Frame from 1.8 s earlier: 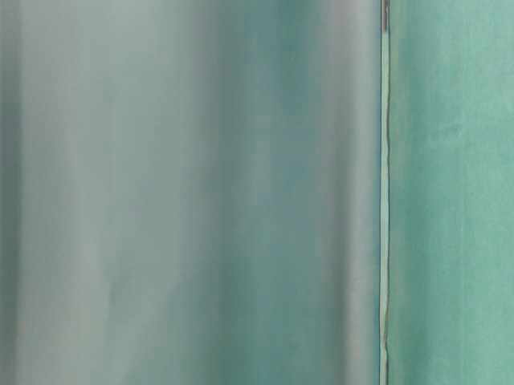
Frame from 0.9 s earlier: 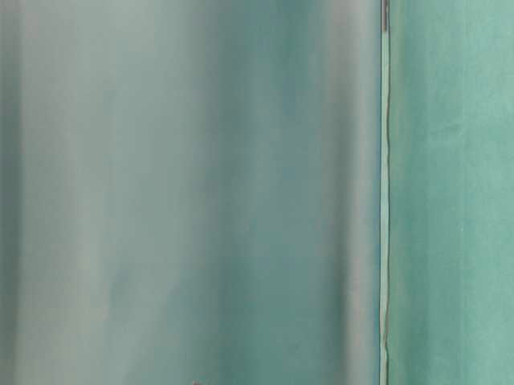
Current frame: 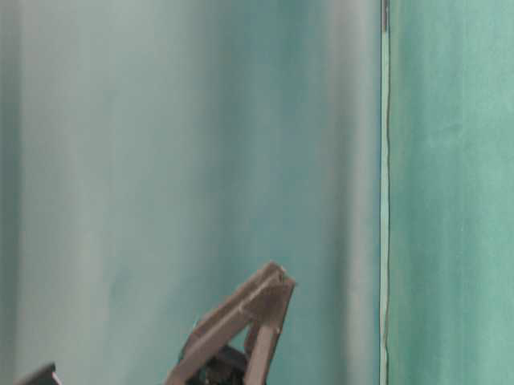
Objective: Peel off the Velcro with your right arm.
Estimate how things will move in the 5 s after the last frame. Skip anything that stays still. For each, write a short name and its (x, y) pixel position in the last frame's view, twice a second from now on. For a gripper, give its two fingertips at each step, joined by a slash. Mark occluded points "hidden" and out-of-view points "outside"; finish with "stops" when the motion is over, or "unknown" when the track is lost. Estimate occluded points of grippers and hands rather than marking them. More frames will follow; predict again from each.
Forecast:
black Velcro strap: hidden hidden hidden hidden hidden hidden hidden (448, 192) (319, 210) (189, 228) (109, 239)
left gripper: (277, 265)/(289, 280) (349, 247)/(378, 256) (421, 228)/(466, 233) (504, 212)/(512, 218) (512, 213)/(512, 222) (512, 209)/(512, 214) (496, 209)/(501, 214) (457, 213)/(467, 218) (333, 227)/(342, 232) (208, 242)/(218, 246) (131, 250)/(140, 254)

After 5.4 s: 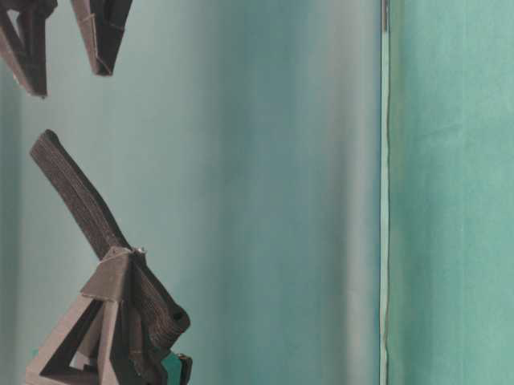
black Velcro strap: (110, 238) (114, 238) (115, 239) (116, 241) (120, 242) (125, 242) (124, 241) (122, 242) (124, 244) stops
left gripper: (131, 249)/(140, 253) (134, 248)/(142, 252) (135, 248)/(143, 252) (137, 248)/(145, 252) (139, 248)/(147, 252) (141, 249)/(149, 253) (140, 248)/(148, 252) (139, 248)/(148, 252) (141, 249)/(150, 253) stops
right gripper: (40, 95)/(103, 75) (39, 120)/(104, 99) (42, 127)/(108, 106) (45, 134)/(113, 113) (55, 140)/(122, 119) (76, 140)/(129, 121) (82, 137)/(119, 126) (74, 139)/(106, 131) (73, 144)/(100, 137) (72, 150)/(93, 143) (71, 153)/(86, 148)

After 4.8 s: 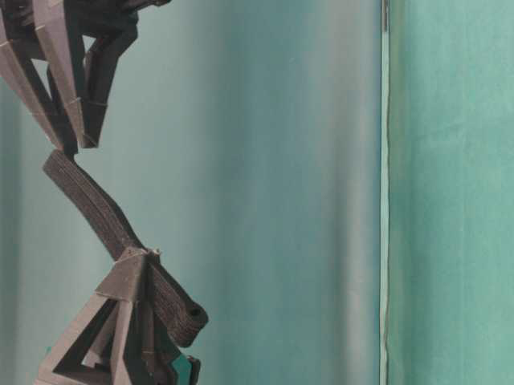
black Velcro strap: (125, 247) (126, 248) (135, 249) (139, 247) (139, 243) (142, 241) (142, 237) (145, 238) (150, 242) (155, 246) (167, 253)
left gripper: (145, 249)/(153, 253) (145, 250)/(153, 254) (155, 248)/(164, 253) stops
right gripper: (71, 153)/(89, 147) (71, 152)/(82, 150) (82, 161)/(92, 160) (103, 170)/(114, 168) (126, 179)/(137, 176) (156, 192)/(167, 190) (170, 206)/(182, 203) (187, 220)/(198, 215) (202, 239)/(213, 235) (217, 259)/(228, 255) (244, 273)/(255, 269)

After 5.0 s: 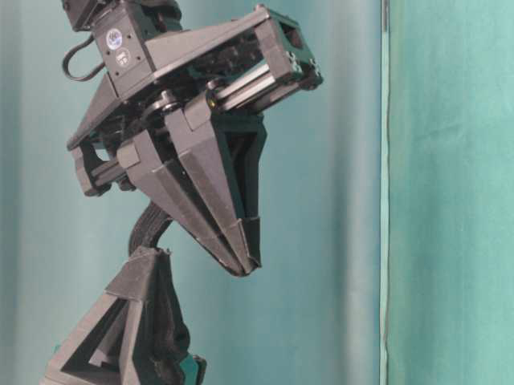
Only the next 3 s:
black Velcro strap: (166, 253) (175, 257) (180, 261) (181, 261) (173, 255) (166, 251) (164, 251)
left gripper: (156, 248)/(165, 253) (157, 249)/(165, 253) (158, 249)/(166, 253) (158, 249)/(167, 253) (156, 249)/(165, 254) (159, 252)/(168, 257) (164, 256)/(173, 261)
right gripper: (243, 273)/(255, 269) (260, 282)/(271, 277) (273, 289)/(284, 283) (274, 287)/(285, 281) (269, 275)/(280, 269) (256, 252)/(267, 246) (243, 233)/(253, 227)

